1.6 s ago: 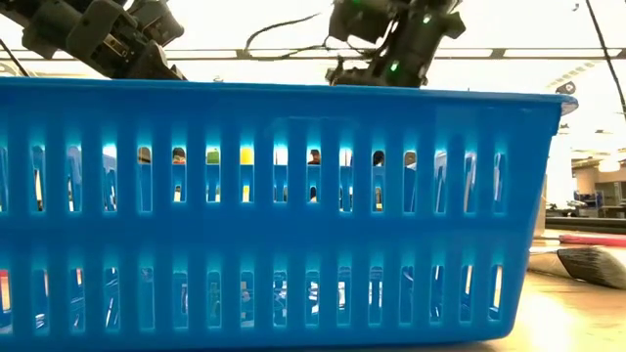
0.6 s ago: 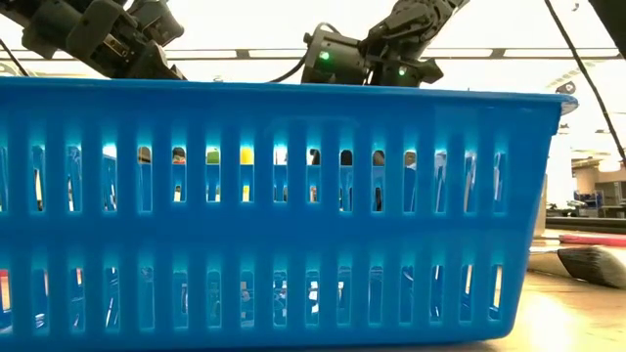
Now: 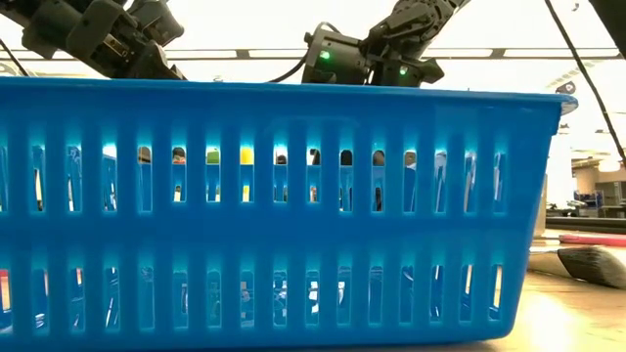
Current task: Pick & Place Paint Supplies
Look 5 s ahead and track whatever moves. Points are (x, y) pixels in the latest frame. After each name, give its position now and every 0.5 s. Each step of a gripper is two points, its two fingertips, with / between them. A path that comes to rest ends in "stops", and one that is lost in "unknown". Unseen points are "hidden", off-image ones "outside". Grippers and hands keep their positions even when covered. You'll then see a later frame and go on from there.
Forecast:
robot's right gripper: (352, 239)/(352, 238) (352, 238)/(353, 238) (346, 199)/(347, 199) (378, 147)/(378, 147) (436, 137)/(436, 137) (468, 164)/(469, 164) (470, 194)/(471, 194) (466, 198)/(466, 198) (464, 202)/(468, 199) (450, 178)/(455, 176) (402, 134)/(407, 136)

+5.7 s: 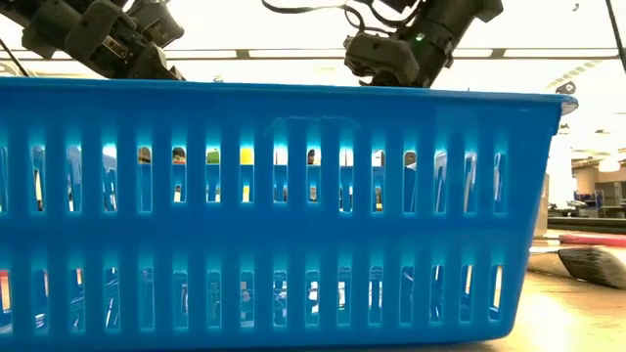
robot's right gripper: (355, 153)/(360, 156) (300, 179)/(307, 181) (276, 214)/(284, 214) (278, 222)/(285, 222) (283, 235)/(291, 235) (287, 238)/(293, 238) (290, 238)/(291, 238) (287, 221)/(288, 221) (316, 151)/(317, 151) (377, 106)/(377, 106) (438, 129)/(439, 128)

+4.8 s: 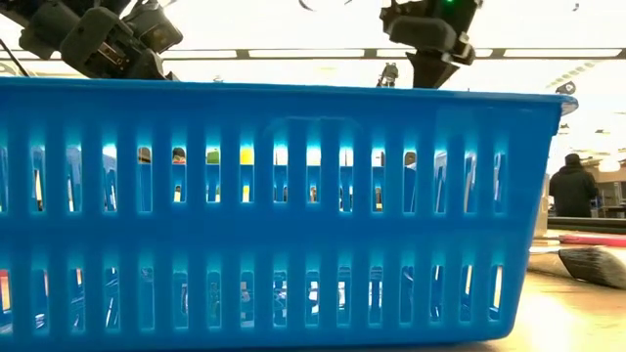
robot's right gripper: (414, 110)/(415, 110) (457, 161)/(458, 161) (464, 195)/(465, 195) (459, 197)/(460, 197) (456, 197)/(460, 197) (427, 146)/(428, 146) (431, 116)/(421, 115) (431, 175)/(418, 172) (433, 221)/(418, 218) (440, 248)/(425, 244) (442, 251)/(431, 249)

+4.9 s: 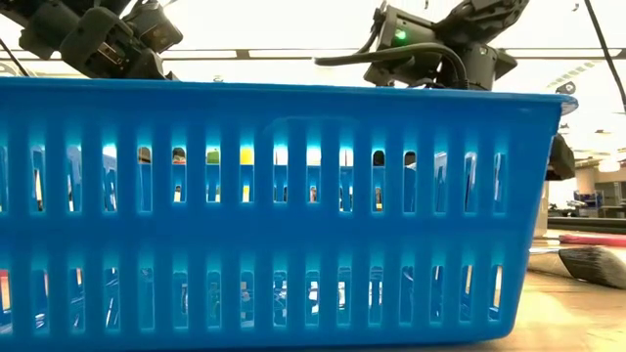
robot's right gripper: (442, 251)/(427, 248) (438, 251)/(437, 251) (438, 248)/(436, 247) (430, 210)/(428, 210) (411, 113)/(410, 113) (446, 117)/(446, 117) (496, 148)/(496, 148) (511, 184)/(511, 183) (511, 199)/(511, 199) (505, 197)/(507, 197) (503, 196)/(506, 195)

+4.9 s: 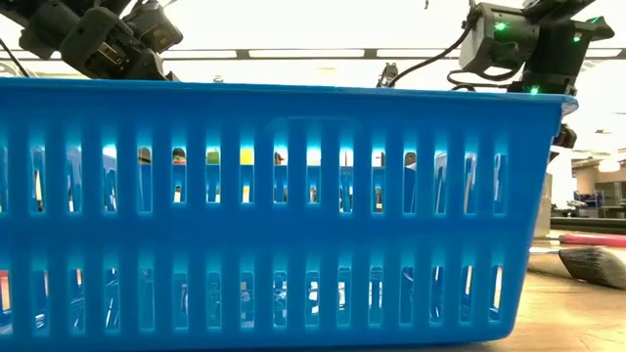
robot's left gripper: (201, 104)/(197, 100) (201, 104)/(197, 100) (201, 104)/(197, 100) (201, 104)/(197, 100) (201, 104)/(197, 100) (201, 104)/(197, 100) (201, 105)/(197, 100) (236, 37)/(235, 27) (200, 126)/(205, 122) (157, 178)/(177, 175) (145, 204)/(165, 200)
robot's right gripper: (504, 198)/(508, 197) (469, 151)/(470, 151) (385, 112)/(384, 113) (353, 120)/(352, 120) stops

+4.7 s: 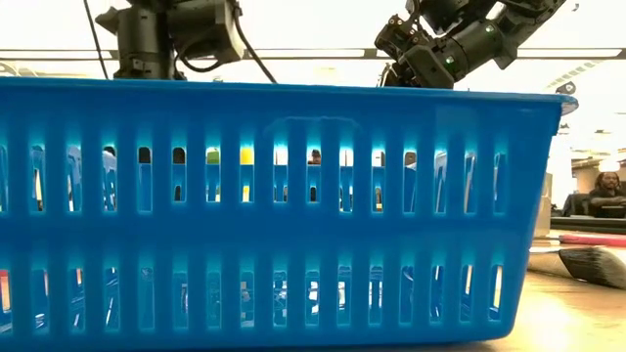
robot's left gripper: (154, 191)/(175, 187) (144, 214)/(164, 210) (128, 230)/(139, 230) (131, 232)/(131, 232) (139, 222)/(140, 222) (191, 183)/(192, 183) (253, 186)/(254, 186) (282, 199)/(282, 199) (280, 214)/(281, 214) (280, 219)/(281, 219) (282, 221)/(283, 221)

